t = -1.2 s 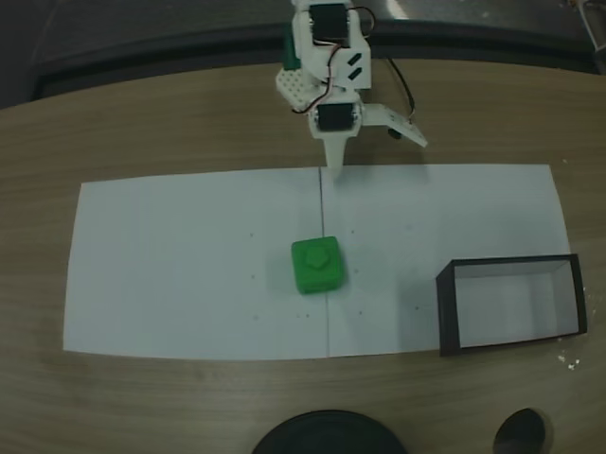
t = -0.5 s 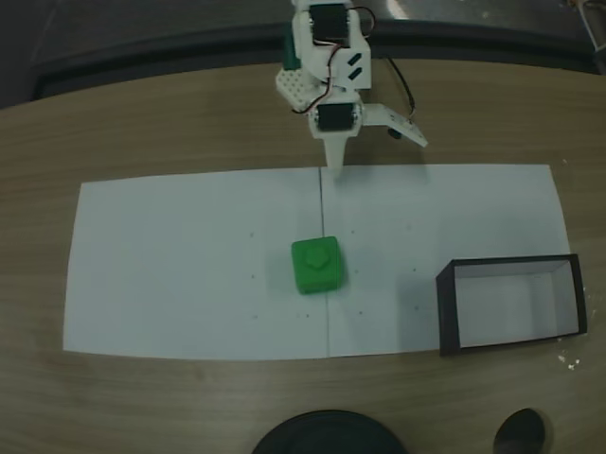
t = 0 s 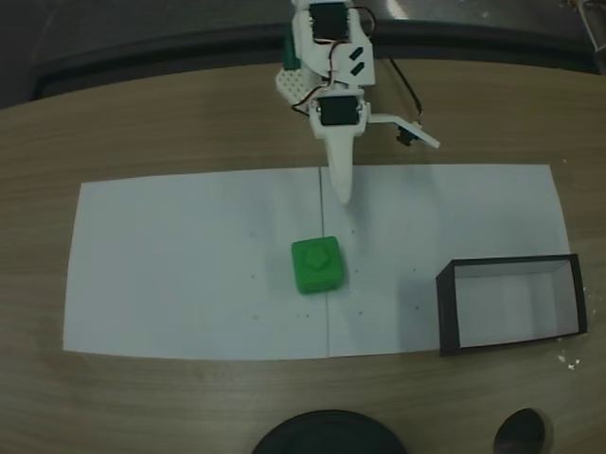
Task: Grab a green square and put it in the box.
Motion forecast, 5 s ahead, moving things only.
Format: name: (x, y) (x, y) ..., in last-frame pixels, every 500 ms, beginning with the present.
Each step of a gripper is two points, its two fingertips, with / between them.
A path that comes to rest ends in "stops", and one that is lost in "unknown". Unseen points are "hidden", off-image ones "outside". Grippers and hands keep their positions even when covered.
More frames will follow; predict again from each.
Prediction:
green cube: (317, 266) (317, 266) (317, 266) (317, 266) (417, 239) (501, 245) (530, 286) (532, 296) (534, 306) stops
white robot gripper: (345, 204)/(343, 196) (322, 207)/(323, 198) (324, 287)/(324, 252) (321, 295)/(321, 244) (436, 256)/(405, 209) (529, 256)/(483, 217) (556, 297)/(519, 268) outside outside (329, 53)/(329, 45) (331, 79)/(330, 71)

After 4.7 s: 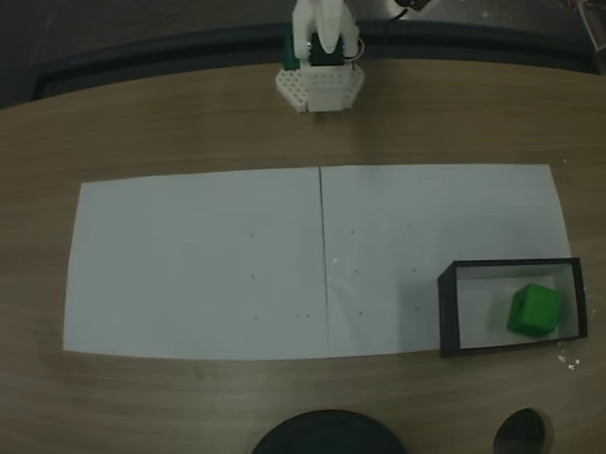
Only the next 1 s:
white robot gripper: (329, 53)/(329, 45) (332, 96)/(331, 89) (331, 160)/(331, 153)

